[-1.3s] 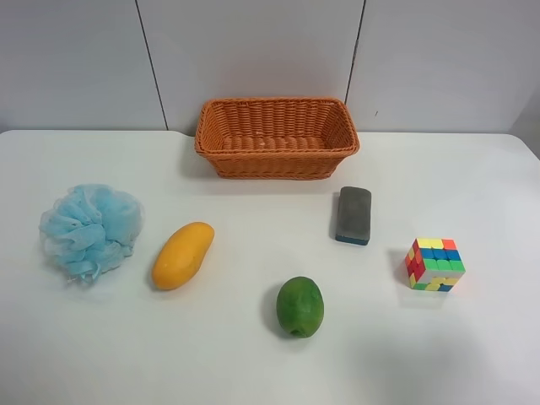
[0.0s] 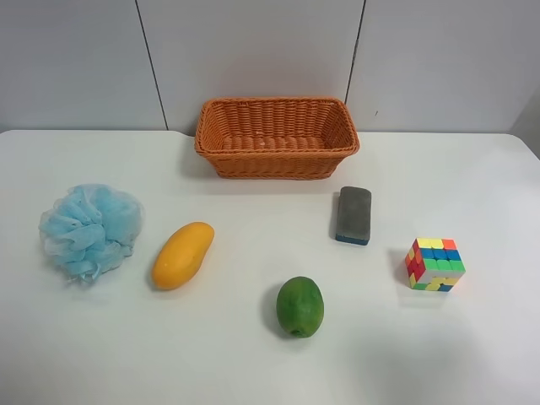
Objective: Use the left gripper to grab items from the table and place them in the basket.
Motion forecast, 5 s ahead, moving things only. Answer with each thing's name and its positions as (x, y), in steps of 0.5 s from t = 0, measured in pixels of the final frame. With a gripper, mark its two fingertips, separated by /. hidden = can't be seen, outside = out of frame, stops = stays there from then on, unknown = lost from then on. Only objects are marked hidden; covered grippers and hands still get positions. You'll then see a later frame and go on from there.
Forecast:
yellow mango: (182, 256) (182, 256) (182, 256) (183, 256) (184, 258) (188, 257) (220, 134) (252, 85) (267, 112) (269, 117) (271, 124)
black robot gripper: outside (142, 188)/(135, 190) (196, 248)/(173, 239) (208, 264)/(169, 246) (216, 277)/(167, 253) (211, 271)/(177, 250) (241, 152)/(208, 133) (269, 106)/(240, 88) (282, 131)/(256, 114) outside outside

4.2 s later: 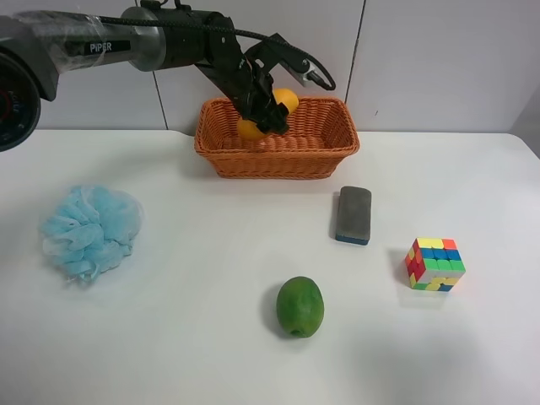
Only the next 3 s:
yellow mango: (267, 114) (270, 121) (272, 127) (274, 133) stops

